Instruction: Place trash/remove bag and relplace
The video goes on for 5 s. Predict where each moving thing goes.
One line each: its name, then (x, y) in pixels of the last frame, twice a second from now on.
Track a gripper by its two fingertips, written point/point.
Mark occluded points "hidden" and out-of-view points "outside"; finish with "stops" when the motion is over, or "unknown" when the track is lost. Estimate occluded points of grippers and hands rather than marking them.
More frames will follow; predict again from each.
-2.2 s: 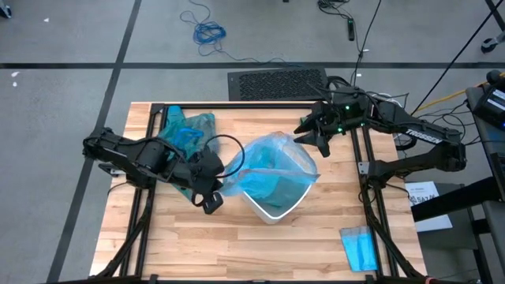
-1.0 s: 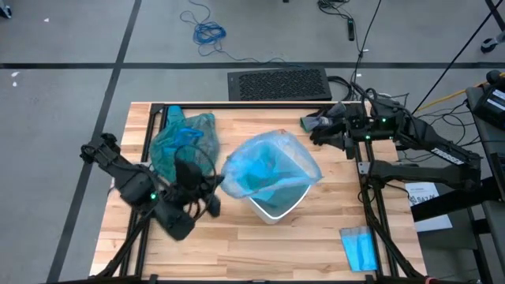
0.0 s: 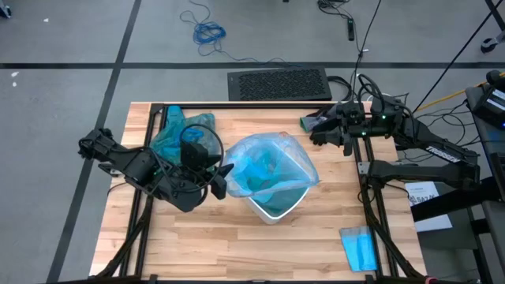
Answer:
white plastic bin: (274, 179) (274, 179) (274, 179) (274, 179) (275, 178) (277, 175) (281, 169) (281, 164) stops
translucent blue trash bag: (271, 166) (270, 166) (269, 166) (268, 166) (270, 164) (275, 161) (281, 154) (284, 148) stops
robot's left gripper: (224, 156)/(234, 164) (210, 168)/(219, 177) (215, 219)/(224, 224) (223, 195)/(234, 199) (229, 193)/(241, 196) (236, 186)/(248, 189) (234, 160)/(246, 165) (235, 142)/(246, 149) (216, 140)/(227, 148) (219, 128)/(229, 136) (220, 102)/(230, 113)
robot's right gripper: (313, 134)/(313, 128) (325, 128)/(327, 123) (329, 146)/(331, 142) (321, 157)/(322, 155) (312, 165)/(312, 164) (307, 166)/(307, 165) (307, 171)/(306, 170) (307, 176)/(306, 175) (309, 171)/(309, 170) (328, 149)/(328, 147) (326, 123)/(327, 120)

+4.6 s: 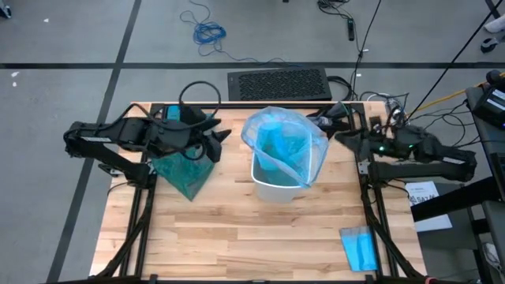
robot's left gripper: (222, 121)/(231, 131) (220, 100)/(230, 111) (228, 102)/(235, 113) (254, 108)/(257, 120) (255, 110)/(259, 120) (256, 117)/(259, 127) (256, 127)/(258, 136) (256, 118)/(257, 127) (263, 120)/(261, 132) (257, 120)/(257, 120) (252, 120)/(252, 120)
robot's right gripper: (332, 140)/(333, 138) (321, 121)/(323, 118) (302, 118)/(305, 114) (294, 121)/(296, 118) (293, 118)/(295, 115) (294, 119)/(296, 116) (292, 118)/(294, 115) (288, 116)/(290, 113) (286, 110)/(287, 108) (296, 116)/(297, 115) (298, 129)/(298, 129)

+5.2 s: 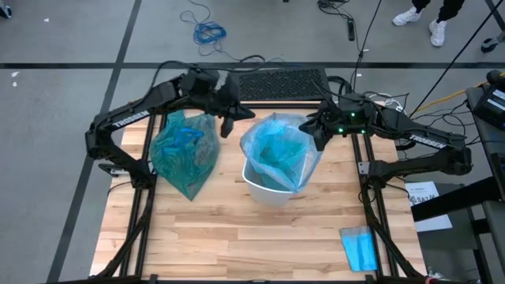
robot's left gripper: (254, 118)/(254, 118) (263, 132)/(263, 132) (259, 120)/(259, 120) (257, 128)/(257, 128) (256, 129)/(256, 129) (256, 132)/(256, 132) (255, 140)/(255, 140) (255, 141)/(255, 141) (249, 136)/(249, 136) (246, 148)/(246, 148) (255, 160)/(255, 160)
robot's right gripper: (298, 128)/(298, 128) (298, 127)/(298, 127) (298, 128)/(298, 128) (303, 130)/(303, 130) (314, 127)/(314, 127) (314, 136)/(314, 136) (310, 137)/(310, 137) (311, 134)/(311, 134) (317, 128)/(317, 128) (307, 141)/(307, 141) (303, 146)/(303, 146)

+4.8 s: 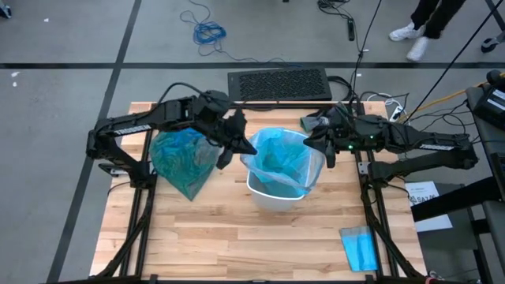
robot's left gripper: (255, 154)/(255, 154) (251, 170)/(251, 170) (244, 184)/(244, 184) (253, 169)/(253, 169) (253, 165)/(251, 171) (253, 167)/(250, 177) (255, 178)/(255, 178) (259, 168)/(257, 176) (256, 167)/(255, 178) (258, 185)/(258, 185) (256, 195)/(256, 195)
robot's right gripper: (303, 142)/(303, 142) (302, 151)/(302, 151) (302, 165)/(302, 165) (284, 167)/(284, 167) (291, 159)/(291, 155) (293, 163)/(293, 155) (294, 162)/(294, 157) (310, 158)/(310, 152) (314, 160)/(313, 154) (314, 160)/(313, 155) (307, 182)/(306, 180)

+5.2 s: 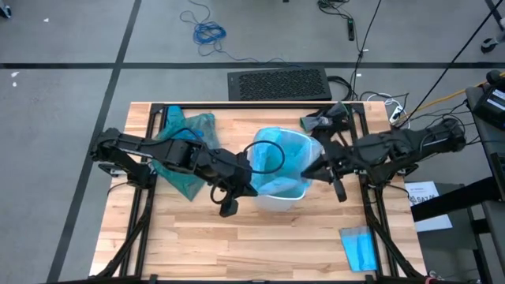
translucent blue trash bag: (282, 162) (282, 162) (282, 162) (282, 163) (281, 163) (278, 165) (276, 163) (275, 161) stops
robot's left gripper: (256, 195)/(256, 195) (256, 195)/(256, 195) (256, 195)/(256, 195) (256, 195)/(256, 195) (255, 198)/(255, 198) (258, 205)/(258, 205) (256, 199)/(256, 199) (250, 194)/(250, 194) (240, 189)/(240, 189) (239, 188)/(239, 191) (235, 188)/(238, 202)
robot's right gripper: (301, 177)/(301, 177) (296, 178)/(296, 178) (299, 192)/(299, 192) (298, 190)/(298, 190) (301, 200)/(301, 200) (300, 202)/(300, 202) (296, 197)/(296, 197) (295, 195)/(295, 195) (293, 190)/(293, 190) stops

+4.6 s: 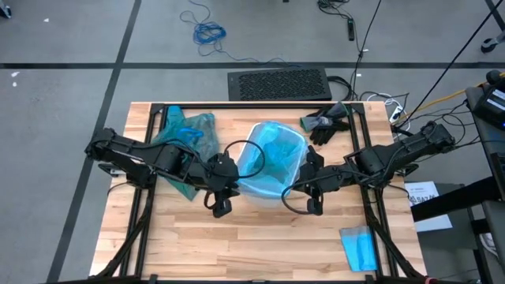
robot's left gripper: (238, 188)/(239, 193) (234, 188)/(238, 202) (235, 195)/(238, 209) (233, 194)/(236, 208) (234, 190)/(238, 204) (237, 181)/(241, 195) (239, 185)/(242, 200) (241, 179)/(245, 193) (251, 129)/(259, 141) (254, 122)/(260, 134) (252, 126)/(252, 126)
robot's right gripper: (292, 188)/(292, 188) (292, 188)/(292, 188) (292, 188)/(292, 188) (293, 188)/(293, 188) (298, 185)/(298, 185) (292, 180)/(292, 180) (285, 179)/(285, 179) (286, 179)/(286, 179) (285, 164)/(285, 164) (296, 153)/(296, 153) (297, 152)/(297, 152)

